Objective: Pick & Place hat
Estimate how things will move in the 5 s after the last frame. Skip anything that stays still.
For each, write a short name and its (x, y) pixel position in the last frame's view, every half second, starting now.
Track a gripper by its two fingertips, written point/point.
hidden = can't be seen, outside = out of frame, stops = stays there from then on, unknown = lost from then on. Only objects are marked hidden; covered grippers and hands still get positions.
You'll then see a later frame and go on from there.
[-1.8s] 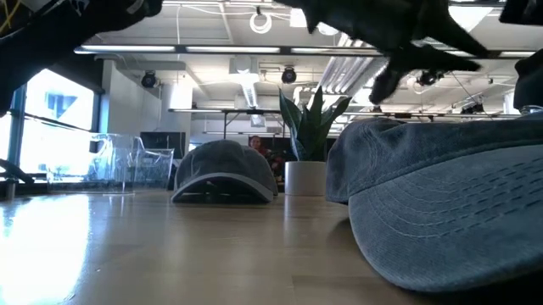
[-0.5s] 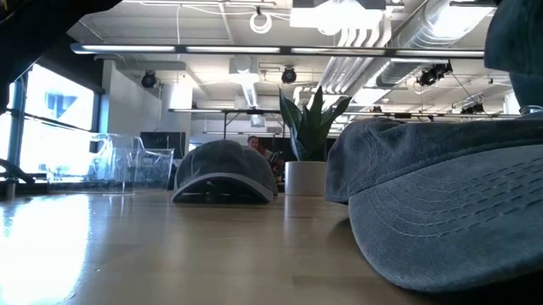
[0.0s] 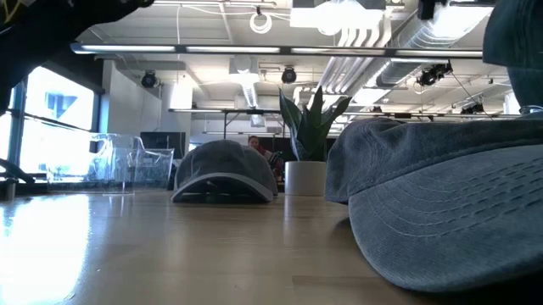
dark teal baseball cap: (516, 35) (522, 30) (524, 36) (523, 47) (520, 58) (518, 55) (518, 57) (518, 60) stops
robot's left gripper: outside outside outside outside outside (527, 28)/outside (440, 19)/outside (341, 22)/(350, 6) outside (274, 5)/(274, 4) (251, 58)/(252, 57)
robot's right gripper: outside outside outside outside outside outside outside outside outside outside (420, 9)/(402, 47)

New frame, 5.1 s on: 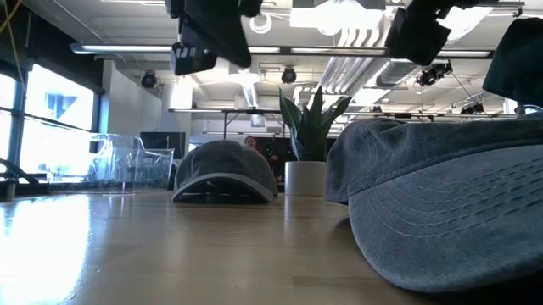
gray baseball cap: (450, 200) (450, 200) (424, 182) (357, 114) (318, 114) (297, 60) (320, 43) (332, 33) (338, 21) (342, 14) (332, 25)
robot's left gripper: (244, 62)/(244, 61) (208, 33)/(208, 31) (158, 14)/(157, 13) outside outside outside outside outside outside outside outside
robot's right gripper: (414, 26)/(397, 59) (468, 137)/(445, 150) (438, 131)/(435, 135) outside (316, 49)/(315, 51) outside outside outside outside outside outside

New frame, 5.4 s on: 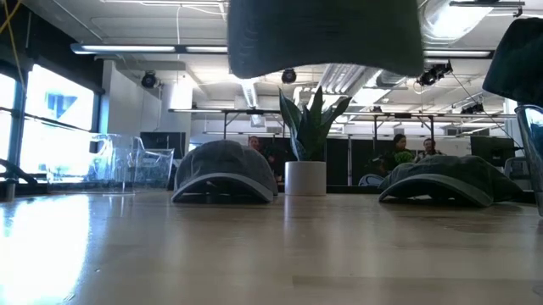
gray baseball cap: (325, 34) (331, 28) (312, 66) (305, 117) (312, 145) (318, 173) (321, 186) (322, 189) stops
robot's left gripper: outside outside outside (273, 91)/(273, 91) (184, 139)/(157, 114) (217, 96)/(214, 78) (207, 197)/(207, 197) (218, 106)/(218, 106) (202, 211)/(202, 211) (233, 112)/(233, 112) (228, 107)/(216, 87)
robot's right gripper: outside outside outside (333, 72)/(332, 74) (348, 106)/(341, 123) (333, 48)/(331, 92) (389, 179)/(390, 180) (382, 116)/(383, 117) (400, 209)/(400, 209) (431, 192)/(431, 192) (463, 106)/(430, 118)

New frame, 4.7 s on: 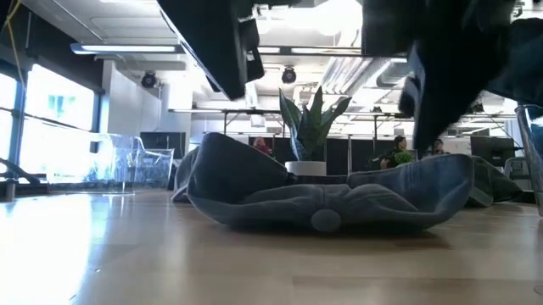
gray baseball cap: (324, 193) (324, 193) (320, 186) (319, 158) (325, 129) (321, 120) (306, 103) (275, 91) (255, 102) hidden hidden
robot's left gripper: (227, 90)/(225, 88) (225, 111)/(214, 90) (227, 106)/(210, 84) (332, 35)/outside (331, 89)/(355, 37) (359, 72)/(373, 32) (295, 24)/(294, 21) outside outside outside outside
robot's right gripper: (420, 145)/(420, 146) (462, 192)/(409, 179) (441, 227)/(435, 225) (423, 61)/(422, 61) (391, 49)/(391, 49) (391, 14)/(391, 14) outside outside outside outside outside

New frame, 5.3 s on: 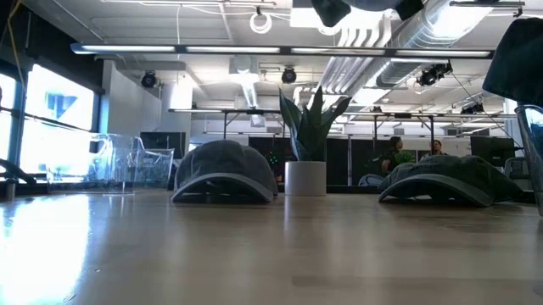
gray baseball cap: hidden (157, 72) (164, 72) (192, 64) (224, 53) (225, 53) (220, 78) (215, 96) (203, 99) (224, 84) (399, 51)
robot's right gripper: outside outside/(323, 11) outside outside outside outside outside/(306, 14) outside/(257, 22) outside outside outside

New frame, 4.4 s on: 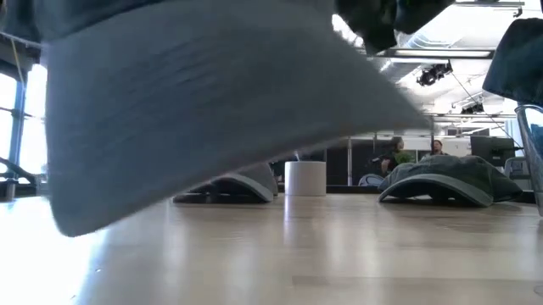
gray baseball cap: (199, 89) (386, 53) hidden hidden hidden hidden hidden hidden hidden hidden hidden

